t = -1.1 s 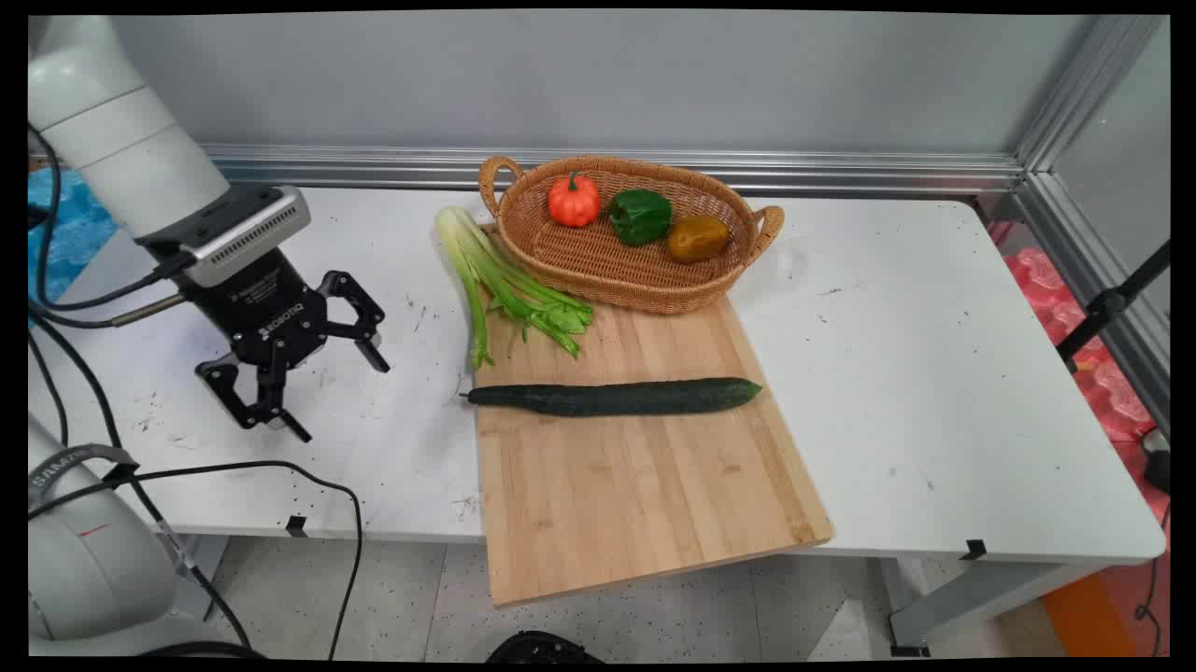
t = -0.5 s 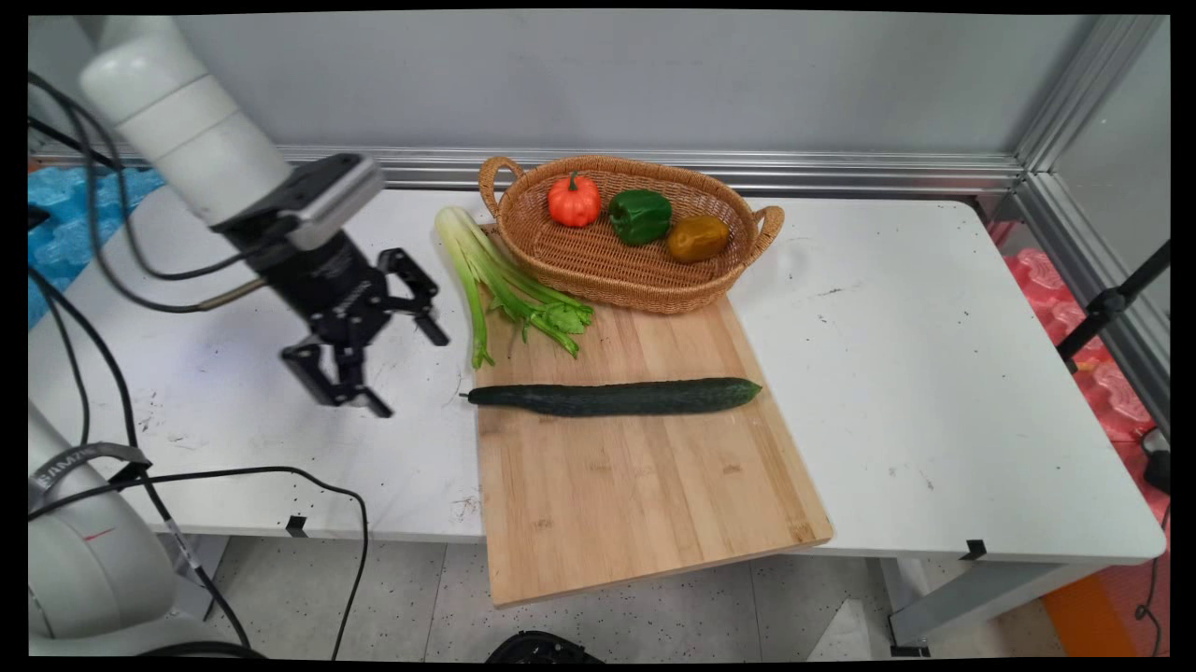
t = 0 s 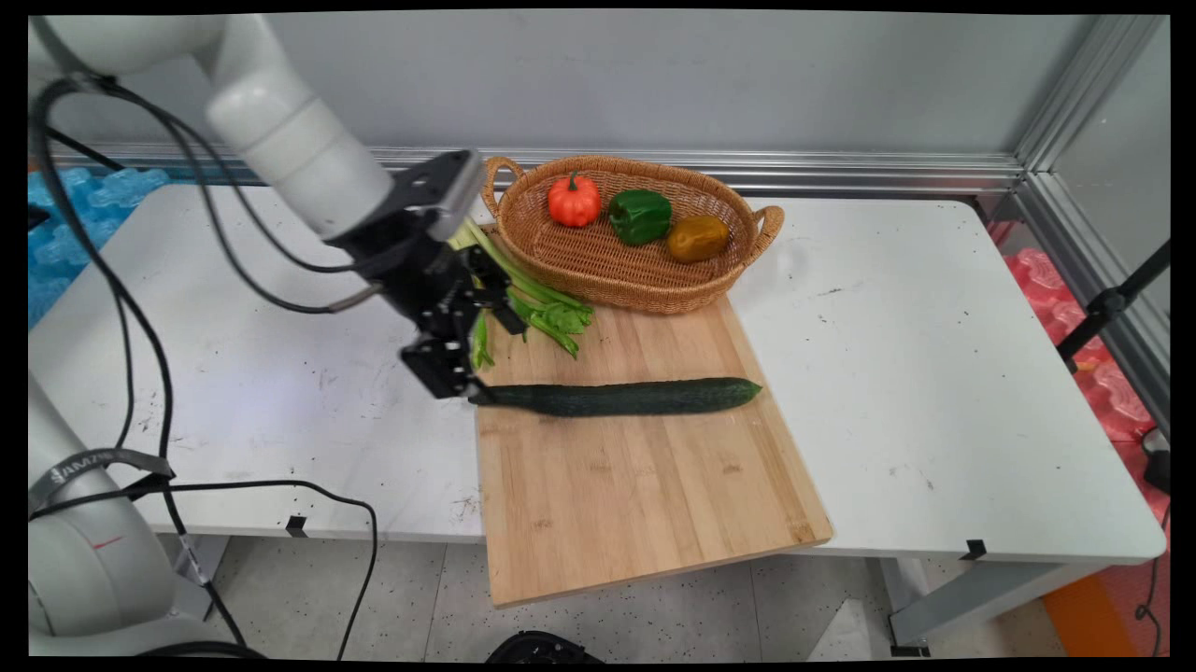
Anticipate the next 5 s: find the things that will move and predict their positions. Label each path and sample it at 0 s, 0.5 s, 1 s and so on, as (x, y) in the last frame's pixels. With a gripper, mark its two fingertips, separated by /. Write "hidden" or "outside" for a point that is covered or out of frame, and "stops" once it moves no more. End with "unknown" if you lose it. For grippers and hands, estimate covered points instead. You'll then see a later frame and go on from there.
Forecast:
long dark green cucumber: (617, 398) (617, 398) (616, 395) (615, 391) (617, 385) (618, 362) (606, 318) (576, 261) (548, 209) (549, 188) (549, 167)
black robot gripper: (486, 398)/(520, 330) (556, 405)/(576, 339) (595, 407)/(606, 351) (618, 408)/(623, 365) (633, 404)/(634, 371) (632, 380)/(632, 350) (622, 339)/(622, 309) (593, 284)/(593, 253) (564, 233)/(566, 202) (562, 210)/(567, 182) (561, 188)/(568, 161)

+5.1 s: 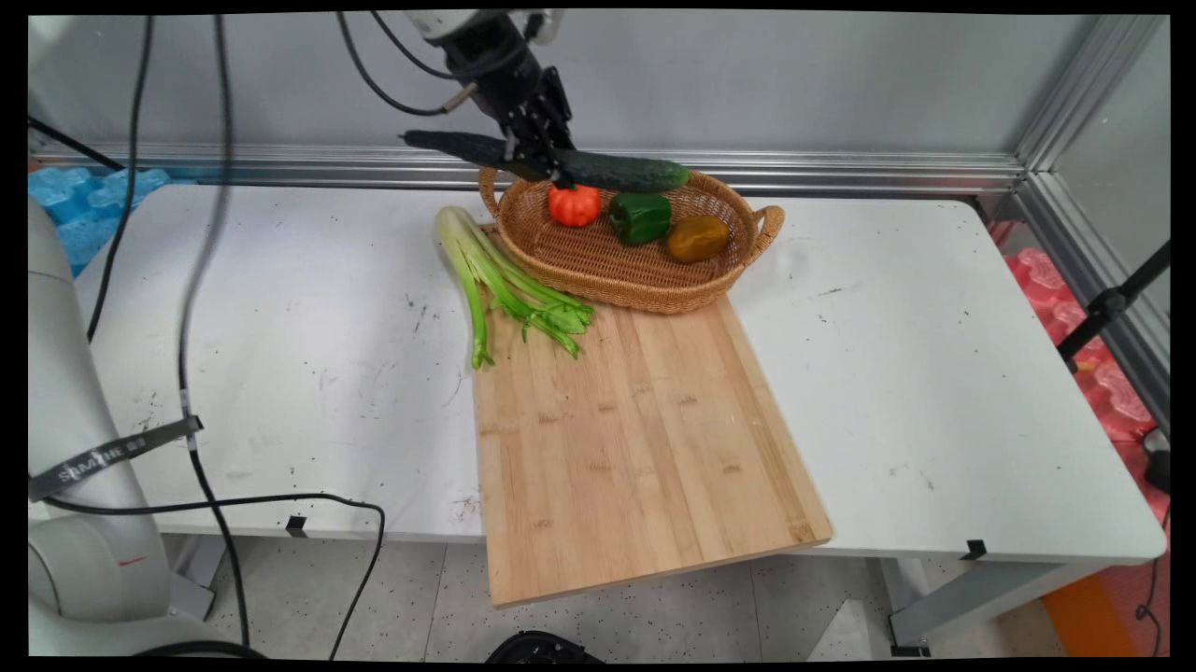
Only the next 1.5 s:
long dark green cucumber: (549, 164) (586, 192) (603, 220) (609, 245)
black robot gripper: (561, 185)/(568, 159) (590, 211)/(599, 185) (602, 237)/(612, 211) (607, 259)/(619, 235)

